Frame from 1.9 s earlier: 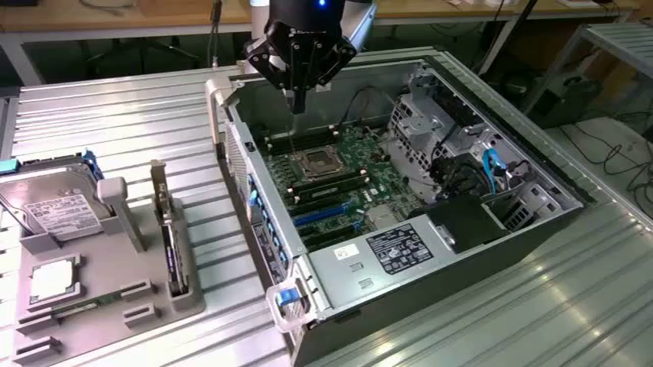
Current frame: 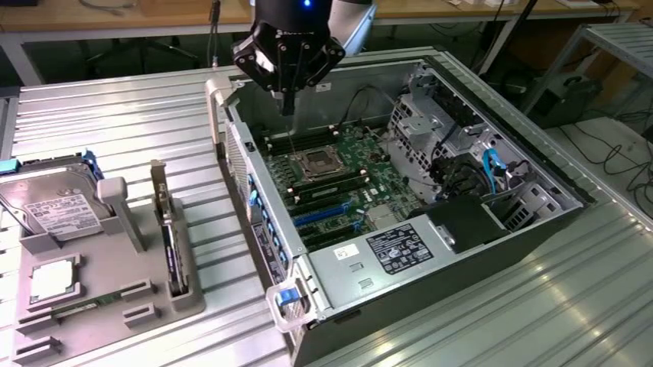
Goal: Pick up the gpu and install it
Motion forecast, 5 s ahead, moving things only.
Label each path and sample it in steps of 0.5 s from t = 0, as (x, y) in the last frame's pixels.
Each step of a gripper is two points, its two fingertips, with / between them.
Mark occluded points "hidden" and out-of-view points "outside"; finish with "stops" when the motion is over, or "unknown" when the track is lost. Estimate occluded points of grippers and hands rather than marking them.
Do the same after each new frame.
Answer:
gripper: (287, 111)/(286, 111) (284, 111)/(284, 111) (281, 112)/(281, 112) (278, 112)/(278, 112) (276, 113)/(275, 113) (273, 113)/(273, 113) (271, 114)/(270, 114) (268, 114)/(267, 114) (265, 115)/(265, 115) (263, 115)/(262, 115) (259, 116)/(259, 116)

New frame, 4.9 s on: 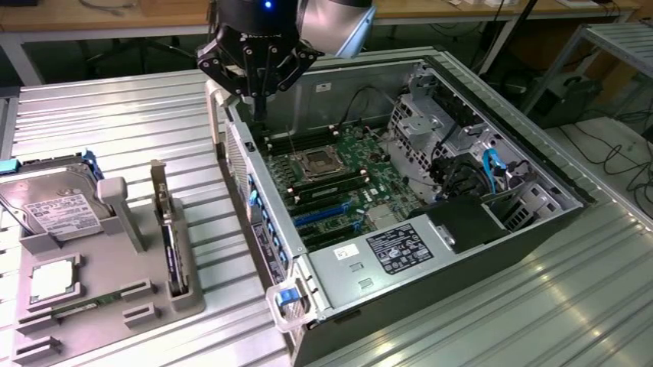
gripper: (260, 116)/(259, 116) (256, 116)/(256, 117) (253, 117)/(252, 117) (249, 118)/(249, 118) (246, 119)/(245, 119) (240, 120)/(240, 120) (237, 120)/(236, 121) (233, 121)/(232, 121) (228, 122)/(228, 122) (224, 123)/(224, 123) (218, 125)/(217, 125)

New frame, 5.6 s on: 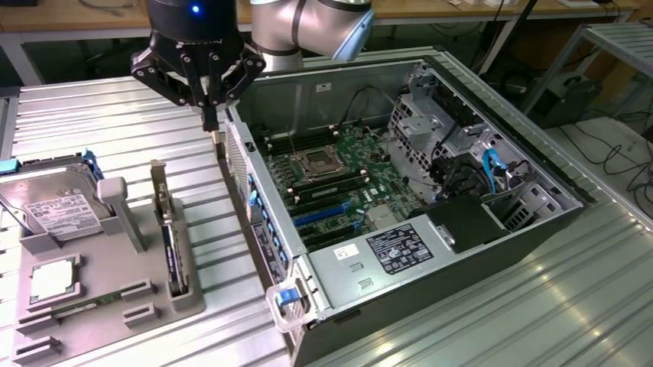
gripper: (212, 126)/(212, 126) (208, 127)/(207, 127) (203, 128)/(202, 128) (197, 129)/(197, 129) (191, 131)/(191, 131) (185, 132)/(184, 132) (177, 134)/(177, 134) (172, 135)/(171, 135) (162, 137)/(161, 137) (153, 139)/(153, 139) (146, 140)/(145, 140)

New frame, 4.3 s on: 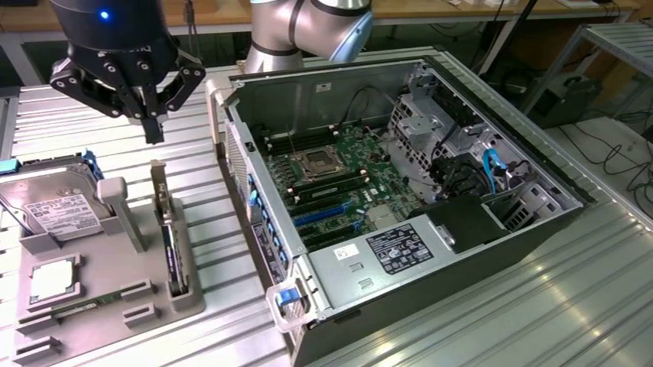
gripper: (157, 138)/(157, 138) (149, 140)/(148, 140) (142, 142)/(141, 142) (141, 150)/(140, 151) (139, 157)/(138, 157) (136, 164)/(135, 165) (134, 168)/(133, 168) (134, 168)/(134, 168) (134, 168)/(134, 168) (138, 168)/(129, 169) (150, 165)/(116, 171)

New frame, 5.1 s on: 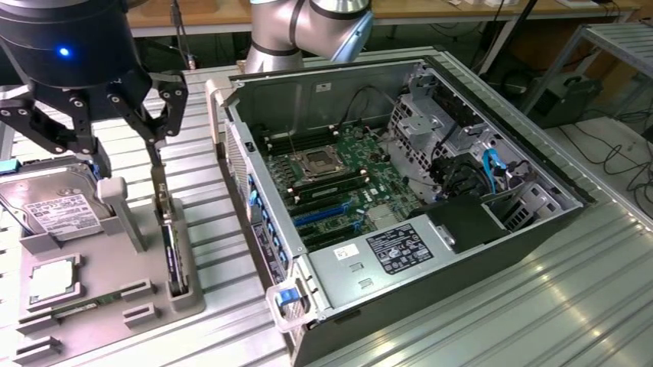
gripper: (151, 165)/(116, 171) (160, 165)/(108, 175) (162, 170)/(110, 180) (163, 172)/(111, 182) (163, 174)/(113, 185) (164, 177)/(114, 188) (165, 180)/(115, 191) (166, 183)/(117, 193) (167, 185)/(118, 196) stops

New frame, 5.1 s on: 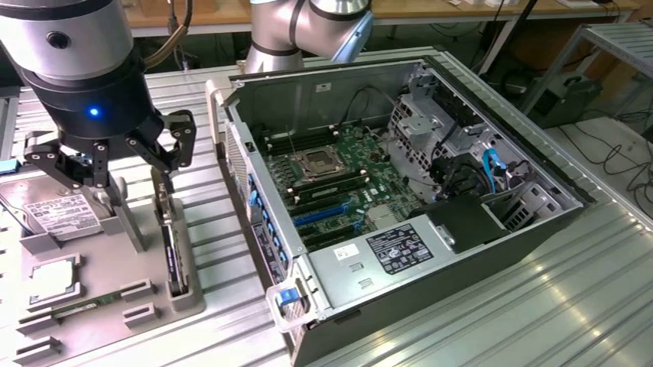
gripper: (168, 189)/(120, 200) (169, 191)/(121, 202) (169, 193)/(122, 204) (170, 195)/(123, 206) (170, 196)/(123, 208) (171, 198)/(124, 209) (171, 200)/(125, 211) (172, 202)/(126, 213) (173, 204)/(127, 215) stops

